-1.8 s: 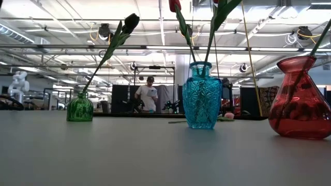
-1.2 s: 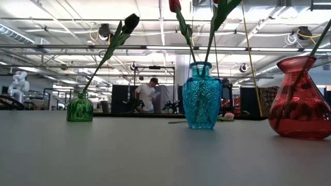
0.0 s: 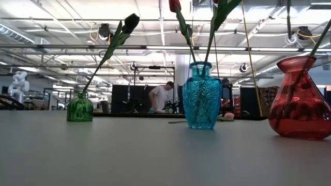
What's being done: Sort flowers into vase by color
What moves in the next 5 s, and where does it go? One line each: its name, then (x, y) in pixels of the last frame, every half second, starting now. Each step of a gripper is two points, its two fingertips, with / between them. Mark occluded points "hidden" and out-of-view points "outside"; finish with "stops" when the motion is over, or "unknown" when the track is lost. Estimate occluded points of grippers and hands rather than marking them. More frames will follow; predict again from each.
long-stemmed tulip: (289, 19) (289, 24) (286, 25) (283, 27) (293, 33) (295, 34) (293, 33) (286, 36) (290, 39) (293, 40) (293, 57)

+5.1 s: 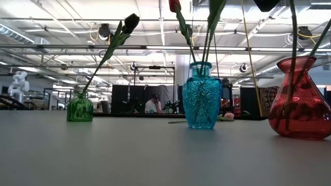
robot's right gripper: outside outside outside outside outside outside outside outside/(241, 15) (236, 34)/(245, 49) (228, 76)/(240, 86) (225, 93)/(236, 100)

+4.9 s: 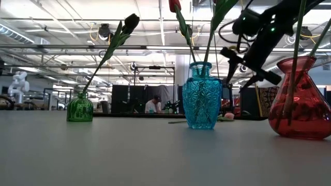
robot's right gripper: (226, 90)/(238, 98) (221, 97)/(231, 105) (212, 102)/(222, 109) (216, 106)/(228, 110) (213, 111)/(226, 114) (218, 117)/(231, 119) (218, 119)/(231, 121) (214, 123)/(227, 125) (218, 123)/(222, 124) (217, 123)/(217, 123) (209, 115)/(209, 115)

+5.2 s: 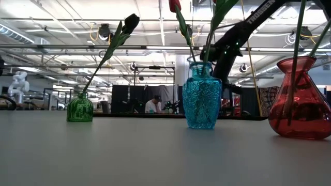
pink tulip: hidden (210, 77) (216, 53) (227, 33) (248, 23) (278, 22) (298, 24) (298, 25) (297, 25) (304, 24) (317, 20)
robot's right gripper: (207, 108)/(207, 108) (209, 83)/(209, 83) (215, 58)/(215, 58) (224, 32)/(224, 32) (237, 13)/(237, 13) outside outside outside outside outside outside

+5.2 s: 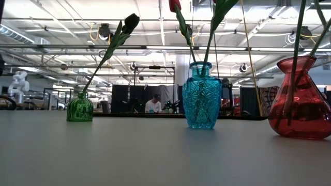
pink tulip: (322, 18) (293, 28) (285, 33) (289, 35) (291, 37) (295, 42) (295, 56) (287, 54) (280, 52) (275, 51) (275, 51)

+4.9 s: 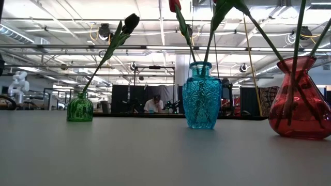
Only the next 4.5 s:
robot's left gripper: outside outside outside (63, 19)/(66, 15) (67, 37)/(69, 33) stops
robot's right gripper: outside outside (287, 3)/(287, 3) (288, 3)/(287, 4) (281, 5)/(281, 5) (273, 33)/(273, 34) (274, 41)/(274, 41) stops

